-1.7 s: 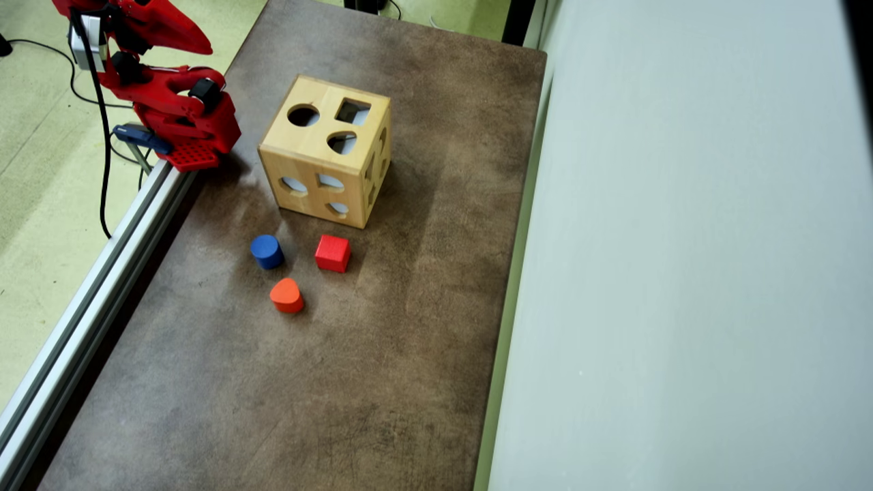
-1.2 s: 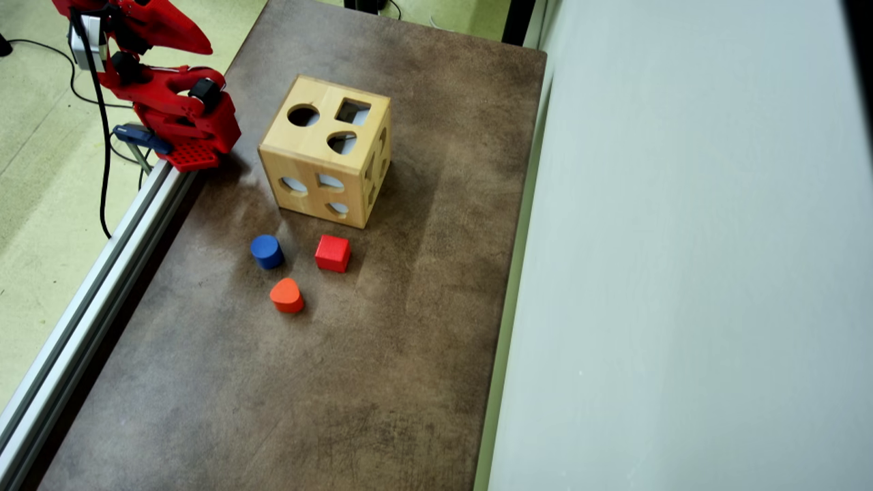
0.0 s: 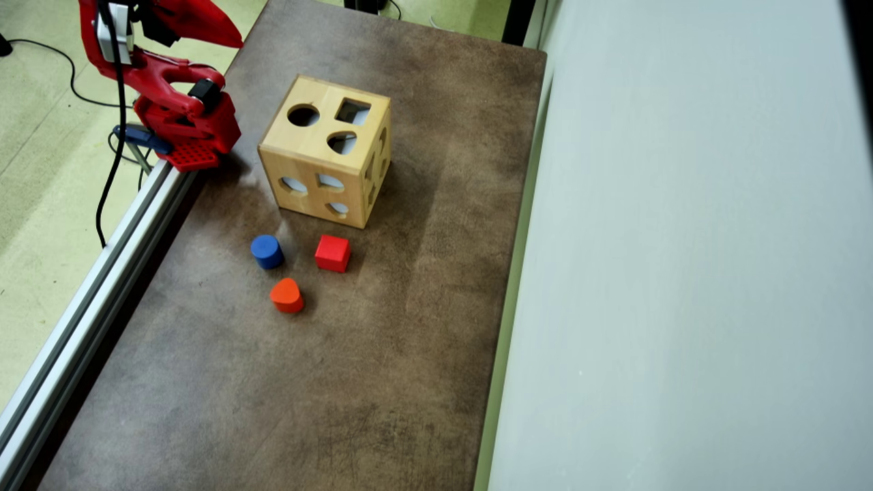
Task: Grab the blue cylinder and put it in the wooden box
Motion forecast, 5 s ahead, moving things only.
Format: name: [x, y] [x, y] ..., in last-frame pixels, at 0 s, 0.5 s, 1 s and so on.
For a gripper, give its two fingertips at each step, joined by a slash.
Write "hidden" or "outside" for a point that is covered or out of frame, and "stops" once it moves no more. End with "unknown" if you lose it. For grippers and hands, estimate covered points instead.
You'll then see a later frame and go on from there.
gripper: [247, 50]/[247, 49] [254, 116]/[254, 116] [242, 156]/[243, 156] [228, 189]/[229, 189] [229, 209]/[230, 210] [237, 227]/[238, 227] [241, 234]/[242, 235] [243, 243]/[244, 243] [243, 245]/[256, 245] [243, 245]/[264, 246] [243, 244]/[264, 243]

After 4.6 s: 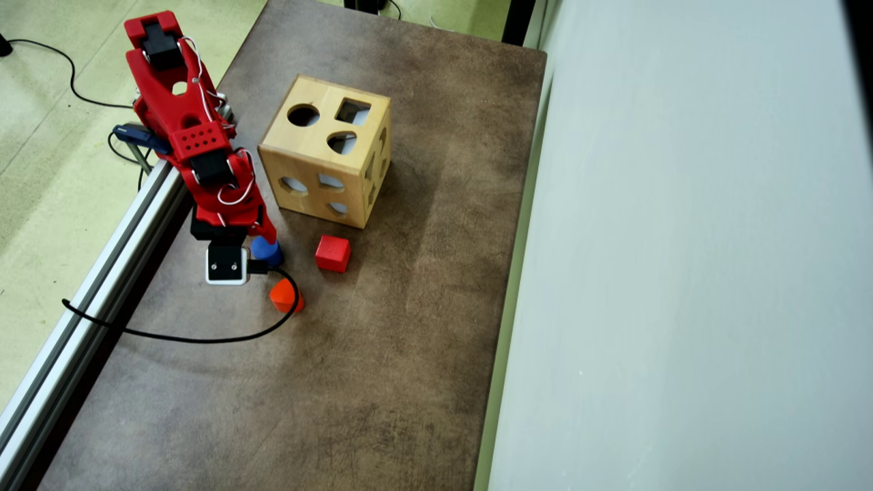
blue cylinder: [267, 251] [267, 251] [267, 251] [269, 253] [270, 255] [270, 255] [270, 255] [267, 255] [263, 256] [248, 225] [247, 198]
gripper: [243, 245]/[264, 246] [242, 243]/[263, 241] [244, 246]/[274, 244] [246, 248]/[275, 246] [247, 249]/[276, 247] [247, 248]/[275, 246] [251, 257]/[278, 255] [251, 257]/[270, 256] [251, 259]/[269, 258] [238, 230]/[257, 231] [237, 207]/[256, 209]

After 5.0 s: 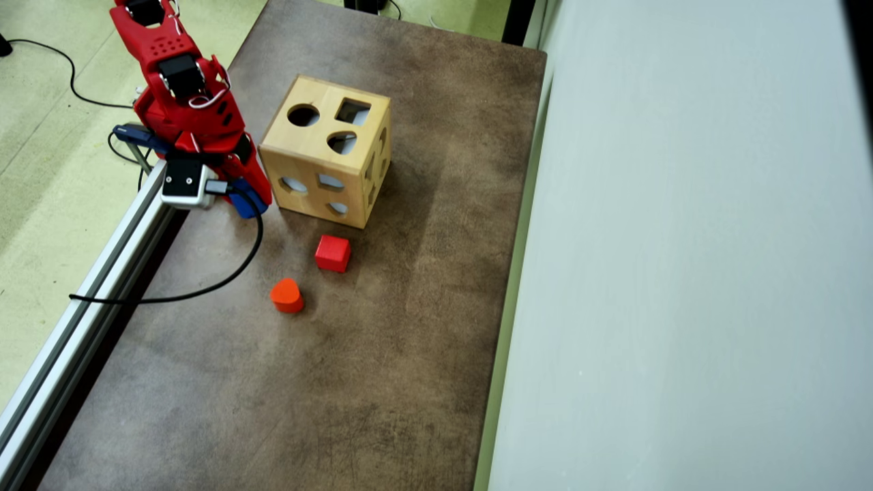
blue cylinder: [247, 198] [271, 163] [282, 136] [289, 114] [290, 109] [290, 108] [289, 108] [299, 106] [299, 106] hidden hidden
gripper: [237, 207]/[256, 209] [262, 170]/[281, 170] [279, 143]/[297, 140] [284, 123]/[302, 118] [285, 116]/[303, 110] [281, 117]/[299, 112] [279, 118]/[298, 113] [288, 112]/[306, 107] stops

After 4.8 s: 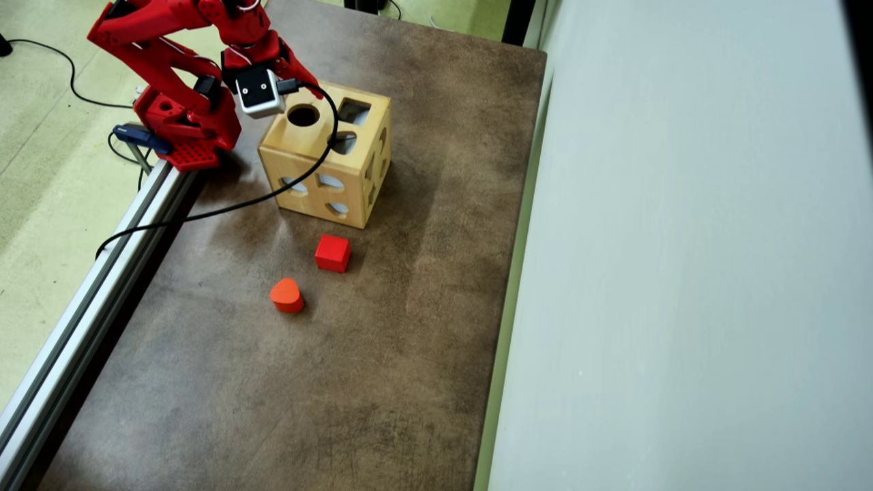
gripper: [288, 112]/[314, 105] [287, 114]/[313, 107] [294, 95]/[318, 82] [258, 60]/[271, 36] [239, 52]/[244, 24] [234, 60]/[240, 34] [231, 59]/[232, 57] stops

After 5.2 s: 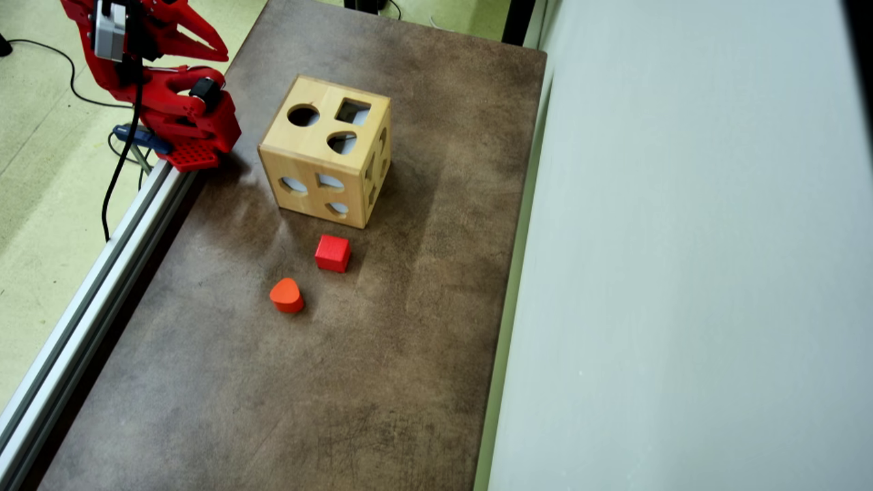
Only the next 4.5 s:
gripper: [233, 62]/[233, 61] [222, 47]/[222, 46] [222, 55]/[222, 54] stops

